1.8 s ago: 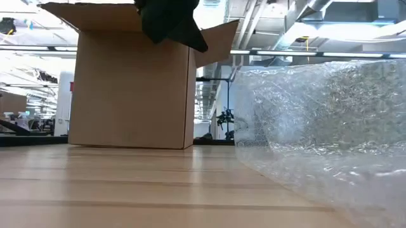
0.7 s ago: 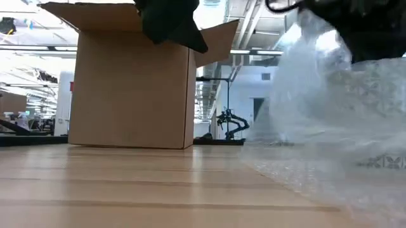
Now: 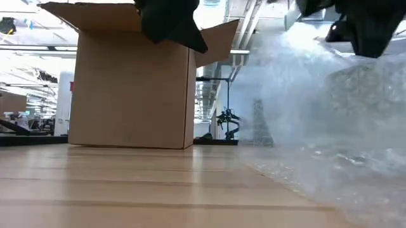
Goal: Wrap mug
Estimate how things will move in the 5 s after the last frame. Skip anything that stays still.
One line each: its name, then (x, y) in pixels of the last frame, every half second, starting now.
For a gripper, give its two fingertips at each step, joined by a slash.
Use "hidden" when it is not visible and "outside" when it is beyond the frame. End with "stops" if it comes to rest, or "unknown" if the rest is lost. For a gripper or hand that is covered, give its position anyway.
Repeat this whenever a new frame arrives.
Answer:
clear bubble wrap sheet: (344, 126) (346, 129) (349, 124) (346, 125) (344, 129) (349, 120) (345, 126) (345, 122) (348, 118) (350, 112) (350, 108)
left gripper: (206, 52)/(202, 50) (206, 52)/(202, 50) (205, 57)/(201, 54) (216, 106)/(212, 107) (284, 16)/(283, 40) (279, 6)/(281, 34) (274, 24)/(271, 48) (261, 44)/(258, 64) (275, 66)/(272, 85) (303, 35)/(296, 53) (308, 29)/(298, 47)
right gripper: (365, 75)/(370, 74) (371, 94)/(376, 93) (374, 117)/(379, 116) (363, 68)/(368, 67) (372, 92)/(377, 91) (376, 133)/(381, 132) (358, 97)/(363, 95) (370, 119)/(375, 118) (374, 131)/(379, 130) (358, 109)/(363, 107) (377, 48)/(381, 46)

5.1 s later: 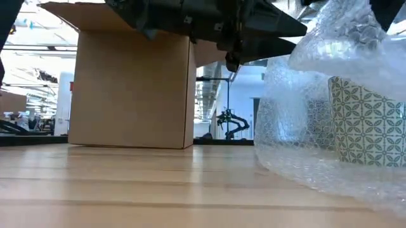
clear bubble wrap sheet: (350, 108) (351, 111) (353, 117) (358, 115) (359, 116) (361, 115) (359, 115) (362, 117) (360, 118) (357, 118) (363, 121)
left gripper: (307, 30)/(298, 47) (308, 26)/(297, 43) (308, 28)/(297, 47) (302, 36)/(294, 57) (290, 32)/(290, 61) (294, 21)/(294, 42) (293, 10)/(294, 28) (289, 3)/(291, 15) (287, 0)/(288, 13) stops
right gripper: (383, 34)/(387, 32) (339, 28)/(344, 27) (351, 76)/(356, 75) (376, 107)/(381, 106) (371, 98)/(376, 97) (367, 109)/(372, 108) (355, 82)/(360, 81) (367, 105)/(373, 104) (377, 84)/(382, 83) (345, 34)/(350, 33) (366, 79)/(371, 78)

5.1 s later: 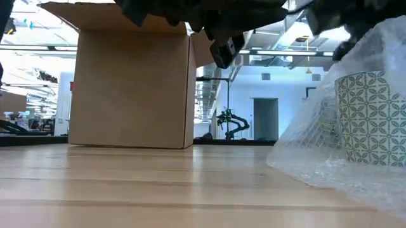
clear bubble wrap sheet: (365, 122) (368, 122) (369, 122) (374, 120) (379, 118) (379, 118) (379, 117) (378, 115) (378, 116) (379, 120) (381, 115)
right gripper: (374, 92)/(379, 91) (372, 87)/(377, 85) (379, 64)/(384, 63) (375, 97)/(380, 96) (372, 75)/(377, 73) outside outside outside (384, 80)/(389, 79) (376, 111)/(381, 110) outside

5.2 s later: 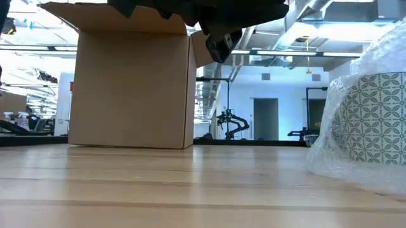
green patterned mug: (390, 118) (388, 118) (386, 118) (383, 118) (383, 118) (383, 118) (383, 118) (384, 118) (380, 118) (372, 118) (364, 118)
clear bubble wrap sheet: (381, 115) (382, 123) (383, 127) (384, 127) (384, 126) (384, 126) (384, 126) (385, 124) (379, 121) (365, 120) (351, 120)
left gripper: (287, 0)/(289, 8) (286, 0)/(288, 9) (286, 0)/(288, 10) (286, 0)/(287, 11) (285, 1)/(286, 13) (284, 3)/(284, 16) (283, 4)/(283, 19) stops
right gripper: outside (371, 140)/(376, 139) (369, 98)/(374, 97) (368, 104)/(373, 103) (368, 106)/(373, 105) (368, 51)/(373, 51) outside outside outside outside outside

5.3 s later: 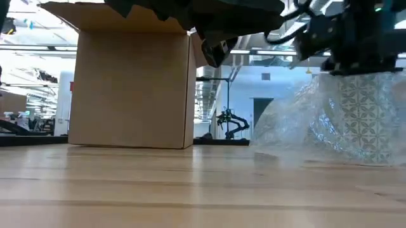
green patterned mug: (359, 118) (359, 118) (359, 118) (360, 118) (360, 118) (359, 118) (358, 118) (356, 118) (356, 118) (353, 118) (348, 118)
clear bubble wrap sheet: (343, 120) (343, 117) (343, 116) (344, 115) (345, 114) (344, 114) (341, 116) (340, 115) (340, 113) (339, 113) (336, 113)
left gripper: (285, 6)/(284, 21) (285, 3)/(285, 17) (284, 2)/(284, 17) (284, 3)/(284, 18) (283, 4)/(283, 19) (283, 4)/(283, 19) (283, 4)/(283, 19) (283, 4)/(283, 19) (283, 4)/(283, 19) (298, 20)/(297, 33) (324, 46)/(321, 57)
right gripper: (360, 130)/(366, 129) (352, 93)/(359, 92) (347, 110)/(353, 109) (341, 84)/(346, 83) (360, 57)/(365, 56) (363, 69)/(369, 69) (341, 83)/(346, 83) (360, 84)/(365, 83) (391, 80)/(394, 79) (401, 78)/(404, 76) (397, 75)/(402, 74)

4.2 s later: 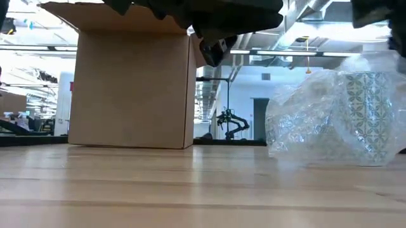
green patterned mug: (355, 118) (351, 118) (346, 118) (340, 117) (328, 116) (316, 115) (298, 115) (267, 117) (263, 117) (257, 118) (258, 117)
clear bubble wrap sheet: (340, 113) (338, 113) (336, 114) (330, 113) (314, 110) (298, 107) (280, 107) (255, 117) (247, 116) stops
left gripper: (283, 4)/(283, 19) (309, 30)/(307, 43) (335, 57)/(330, 66) (346, 81)/(340, 88) (302, 98)/(295, 102) (258, 115)/(250, 116) (219, 132)/(212, 129) (201, 141)/(195, 137) (167, 122)/(163, 122) (163, 103)/(159, 104) (160, 77)/(156, 79)
right gripper: (403, 79)/(405, 78) (399, 76)/(403, 75) (395, 74)/(401, 72) (388, 72)/(394, 71) (367, 77)/(372, 76) (346, 82)/(351, 81) (320, 90)/(325, 90) (280, 106)/(285, 105) (261, 98)/(266, 97) (258, 121)/(264, 120) (249, 105)/(254, 104)

